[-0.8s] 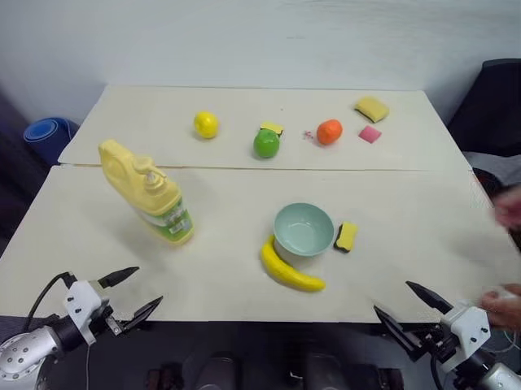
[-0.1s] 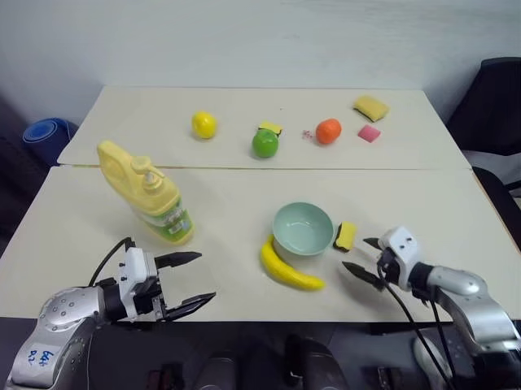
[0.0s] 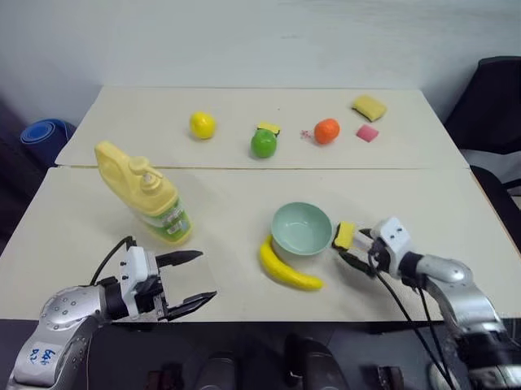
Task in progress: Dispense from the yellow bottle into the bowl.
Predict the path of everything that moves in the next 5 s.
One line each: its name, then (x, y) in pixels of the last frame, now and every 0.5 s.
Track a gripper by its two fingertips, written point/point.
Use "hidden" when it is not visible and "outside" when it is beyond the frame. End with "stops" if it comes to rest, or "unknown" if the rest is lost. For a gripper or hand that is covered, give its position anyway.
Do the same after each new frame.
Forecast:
yellow and black sponge: (345, 236) (356, 239) (401, 242) hidden (430, 249) (430, 249) (430, 249) (430, 249) (430, 249) hidden (430, 249)
yellow banana: (285, 270) (285, 270) (285, 270) (285, 270) (284, 270) (282, 270) (281, 270) (284, 265) (370, 251) (428, 244) (428, 245)
left gripper: (204, 253)/(217, 292) (213, 244)/(226, 284) (231, 236)/(242, 278) (214, 247)/(226, 286) (192, 264)/(204, 302) (189, 263)/(203, 302) (189, 260)/(203, 299) (201, 261)/(212, 304) (224, 251)/(234, 296) (213, 243)/(226, 283) (195, 243)/(211, 279)
right gripper: (337, 252)/(357, 231) (342, 241)/(358, 232) (384, 239)/(399, 232) (380, 250)/(395, 229) (316, 277)/(327, 245) (287, 278)/(298, 247) (260, 281)/(269, 248) (272, 270)/(282, 248) (360, 252)/(372, 240) (387, 240)/(401, 220) (323, 247)/(333, 221)

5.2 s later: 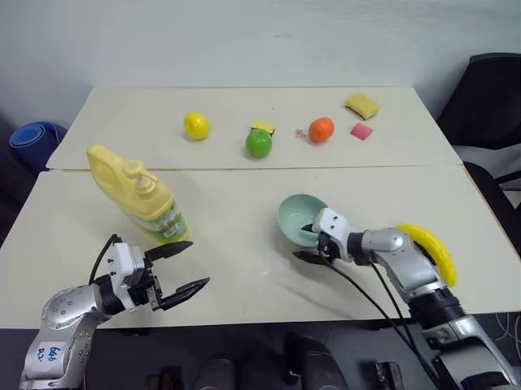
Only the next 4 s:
pale green bowl: (304, 221) (296, 213) (237, 201) (208, 197) (200, 196) (192, 196) (188, 195) (226, 198) (287, 207)
left gripper: (193, 243)/(210, 278) (170, 223)/(195, 253) (109, 153)/(121, 164) (106, 135)/(112, 139) (122, 141)/(126, 145) (137, 146)/(141, 150) (141, 150)/(144, 155) (145, 175)/(148, 179) (158, 212)/(160, 216)
right gripper: (292, 253)/(300, 228) (282, 236)/(293, 226) (238, 232)/(243, 218) (216, 232)/(218, 216) (209, 232)/(211, 217) (202, 233)/(204, 218) (198, 232)/(199, 216) (232, 232)/(233, 219) (286, 236)/(288, 225)

